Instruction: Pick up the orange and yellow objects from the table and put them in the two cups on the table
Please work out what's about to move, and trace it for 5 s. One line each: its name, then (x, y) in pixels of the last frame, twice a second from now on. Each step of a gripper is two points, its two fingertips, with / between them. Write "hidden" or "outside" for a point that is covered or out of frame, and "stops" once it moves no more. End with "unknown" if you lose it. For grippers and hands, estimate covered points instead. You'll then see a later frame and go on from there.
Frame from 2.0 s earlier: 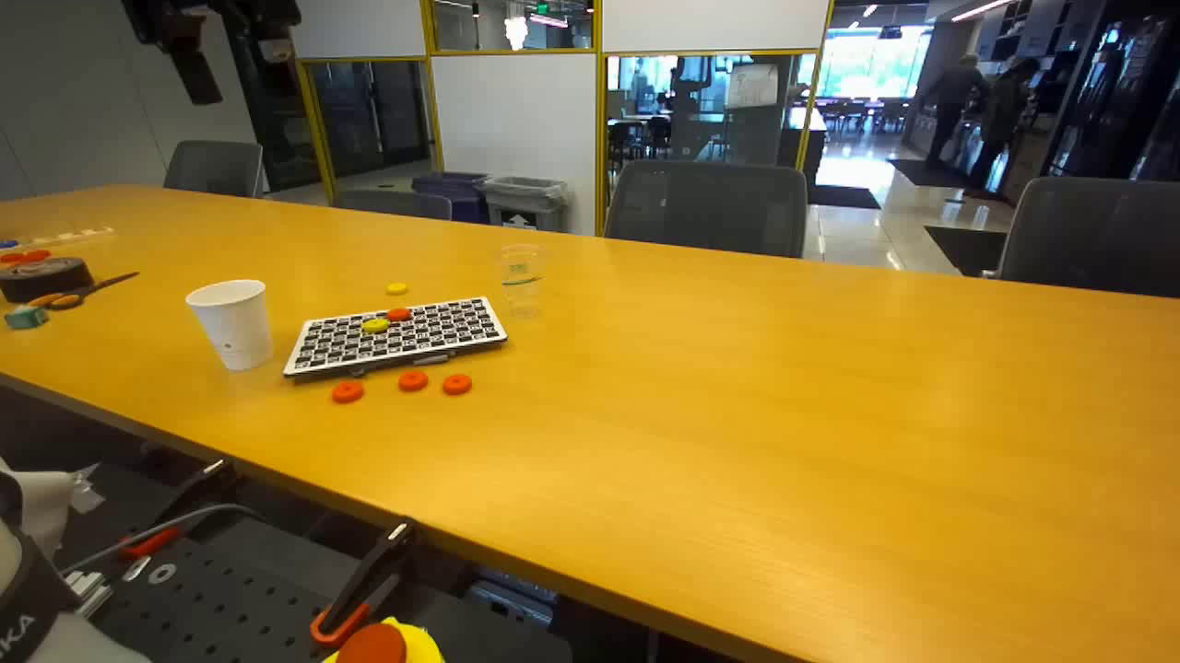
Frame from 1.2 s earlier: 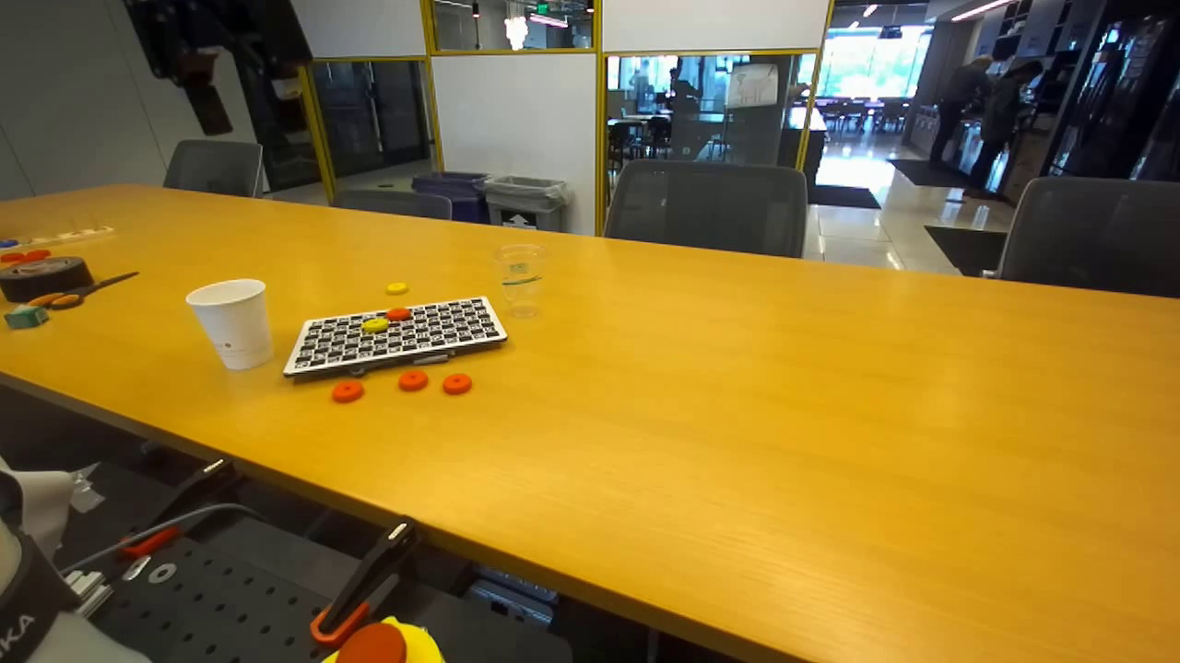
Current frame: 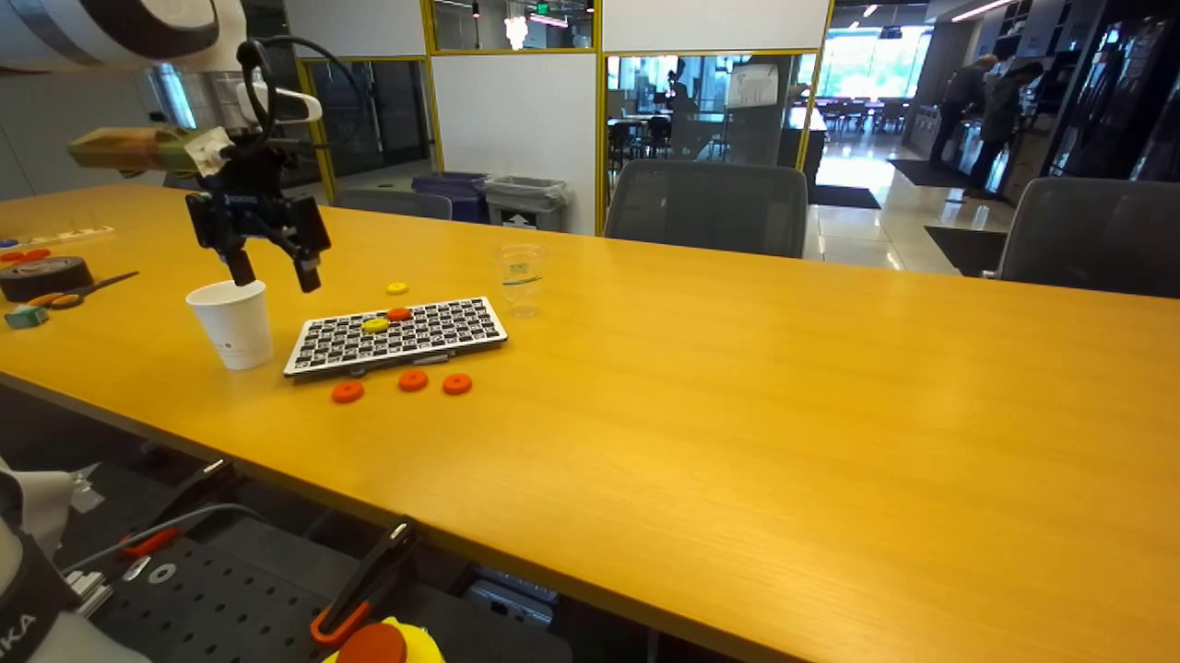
orange disc: (347, 392) (347, 392) (347, 392) (347, 392) (347, 392) (347, 392) (347, 392) (346, 390) (338, 380) (295, 325) (240, 269)
gripper: (311, 287)/(250, 283) (344, 324)/(280, 322) (366, 361)/(301, 359) (373, 375)/(308, 372) (373, 383)/(308, 380) (375, 387)/(310, 383) (372, 392)/(316, 388) (366, 390)/(336, 388) (357, 382)/(329, 380) (316, 320)/(287, 319) (262, 266)/(231, 267)

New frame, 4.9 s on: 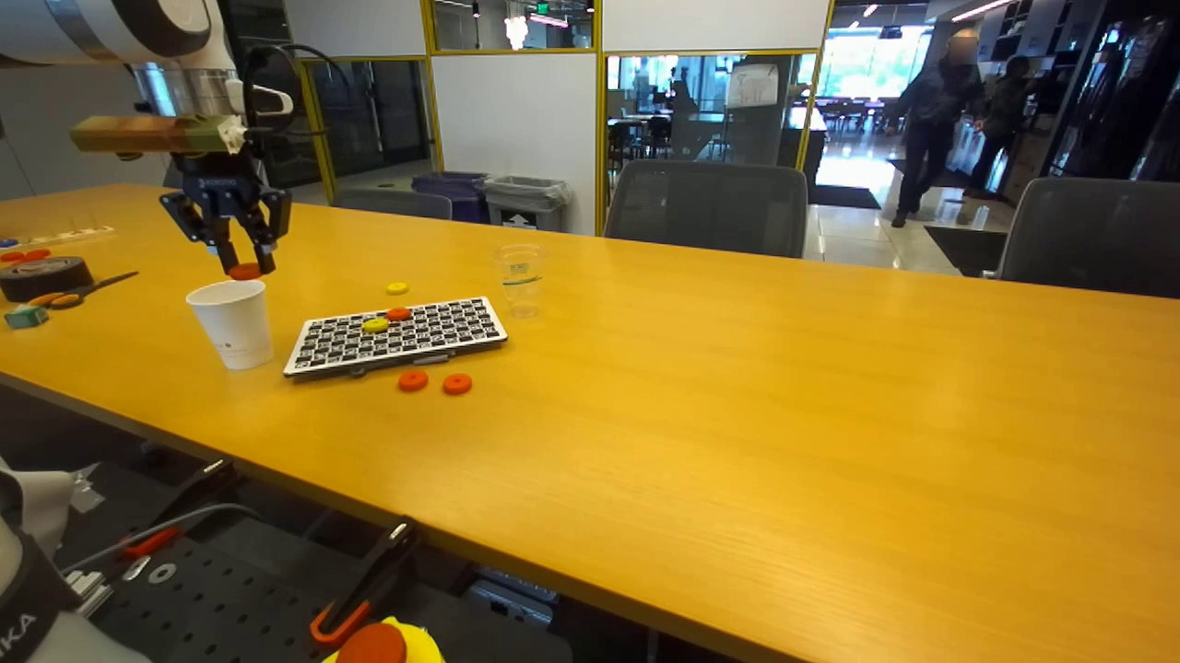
orange disc: (245, 271) (207, 258) (200, 262) hidden hidden hidden hidden hidden hidden hidden hidden
gripper: (269, 270)/(238, 271) (220, 254)/(187, 256) (223, 258)/(190, 261) (231, 270)/(198, 272) (249, 267)/(192, 270) (281, 243)/(213, 245) (340, 266)/(283, 263) (382, 317)/(335, 306) (403, 341)/(350, 331) (416, 360)/(359, 352) (425, 377)/(367, 368)

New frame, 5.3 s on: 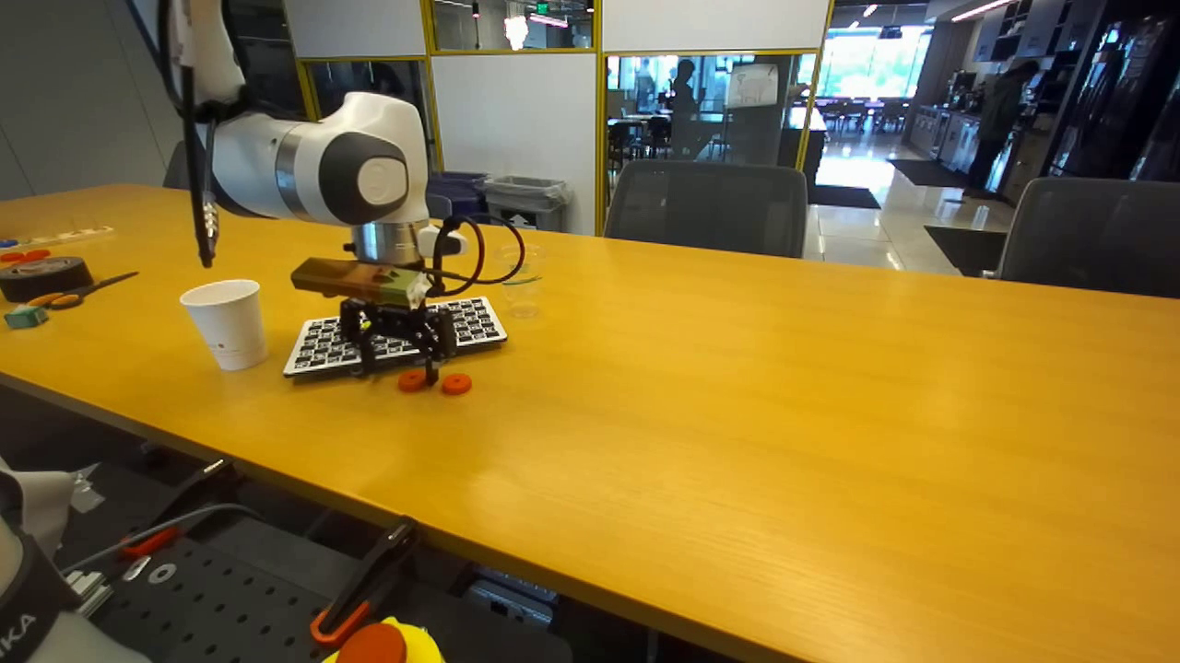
orange disc: (413, 381) (413, 381) (411, 381) (398, 370) (380, 350) (318, 302) (252, 259) (227, 262) (222, 275) hidden hidden
gripper: (429, 382)/(371, 373) (433, 381)/(375, 372) (431, 382)/(381, 374) (424, 380)/(398, 376) (410, 367)/(384, 363) (340, 296)/(313, 295) (270, 252)/(241, 254) (249, 258)/(218, 260) (244, 273)/(212, 275) (242, 277)/(207, 278) (272, 266)/(204, 267)

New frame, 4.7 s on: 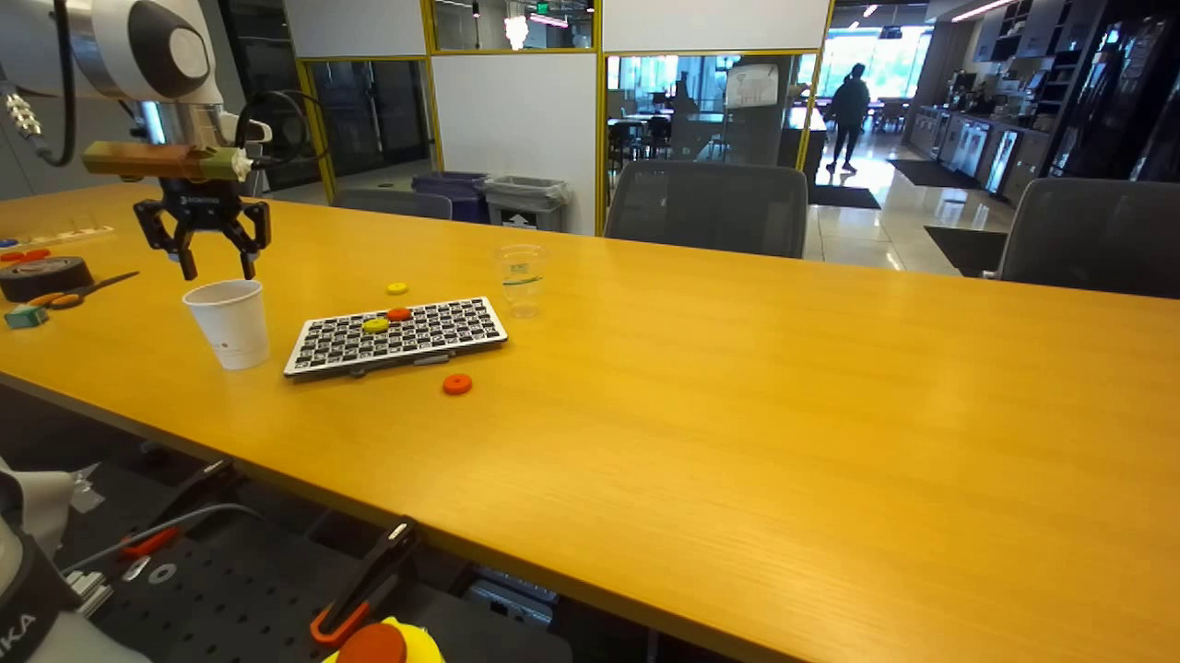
orange disc: (455, 383) (455, 383) (455, 383) (455, 383) (455, 383) (455, 383) (455, 383) (455, 383) (455, 383) (450, 380) (378, 322)
gripper: (250, 275)/(197, 276) (303, 255)/(237, 255) (376, 277)/(317, 273) (420, 329)/(369, 317) (441, 369)/(394, 352) (456, 394)/(413, 373) (471, 397)/(430, 374) (478, 393)/(436, 370) (474, 393)/(448, 378) (464, 385)/(446, 375) (396, 325)/(373, 319)

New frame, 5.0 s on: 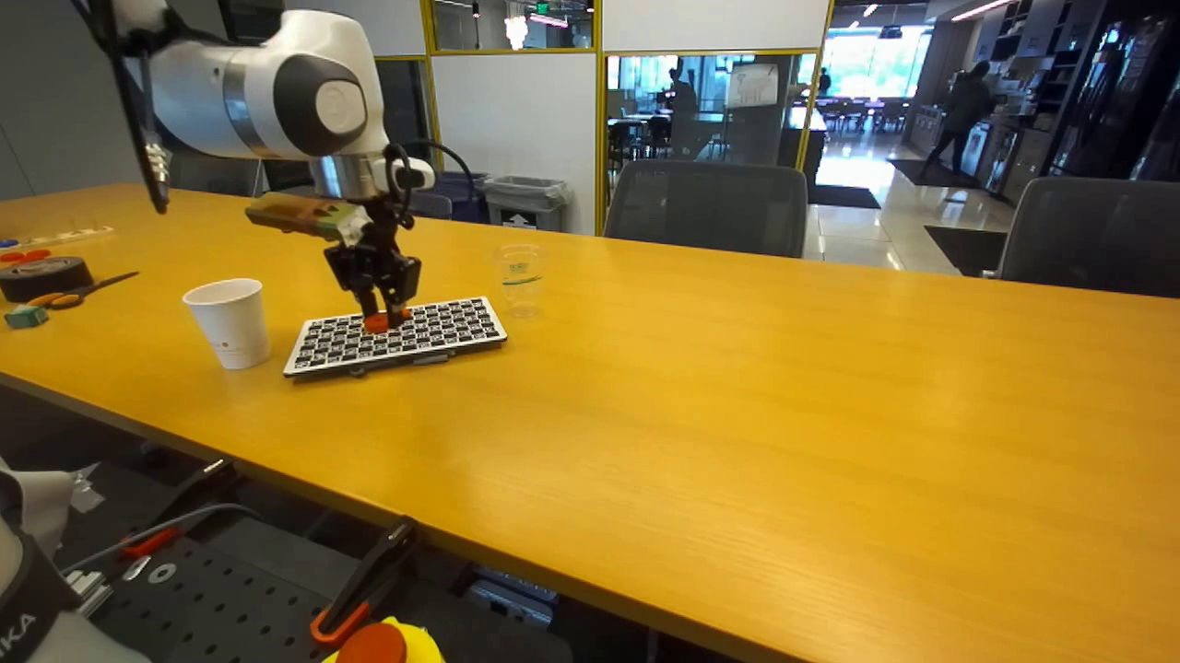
orange disc: (378, 322) (288, 276) (265, 276) (246, 279) (230, 282) hidden hidden hidden hidden hidden hidden
gripper: (396, 325)/(373, 319) (309, 273)/(282, 274) (259, 269)/(230, 271) (252, 280)/(222, 283) (253, 279)/(222, 282) (260, 279)/(206, 284) (289, 248)/(223, 253) (322, 232)/(266, 230) (332, 252)/(286, 243) (373, 293)/(332, 282) (392, 315)/(355, 300)

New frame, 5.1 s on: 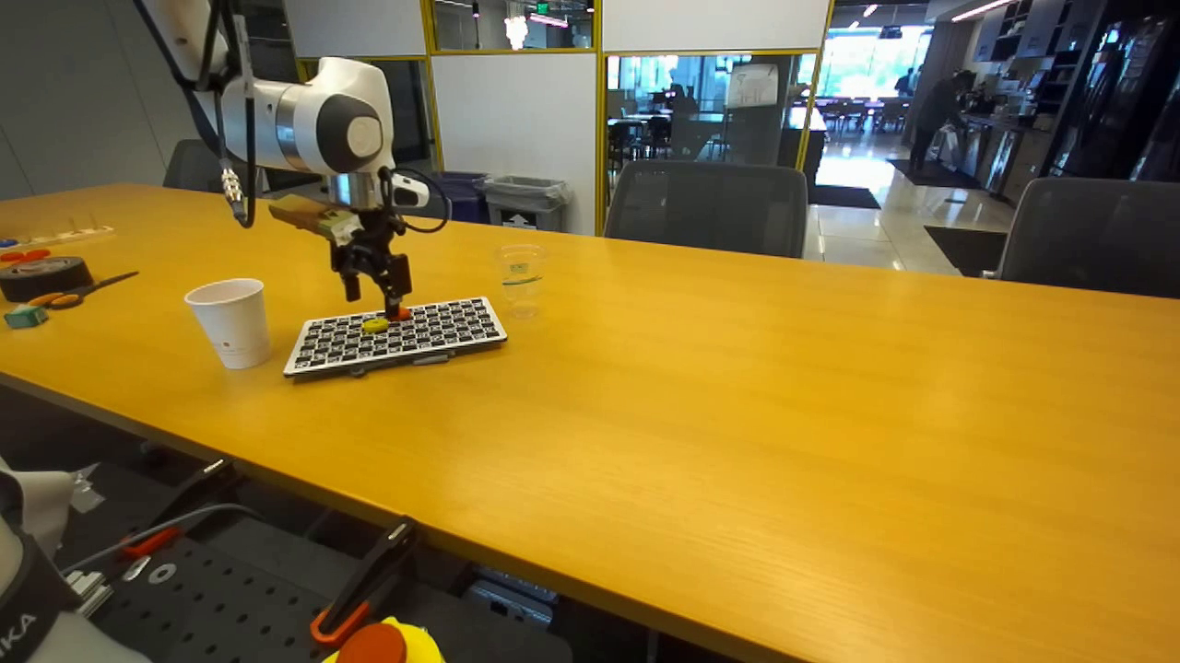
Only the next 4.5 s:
yellow disc: (374, 326) (374, 326) (374, 326) (374, 326) (374, 326) (374, 326) (378, 326) (380, 324) (404, 296) (442, 241)
gripper: (392, 316)/(355, 301) (391, 323)/(355, 307) (390, 326)/(356, 310) (387, 329)/(353, 313) (390, 329)/(356, 315) (396, 329)/(362, 316) (390, 332)/(372, 325) (388, 330)/(374, 325) (414, 300)/(400, 296) (454, 244)/(438, 243)

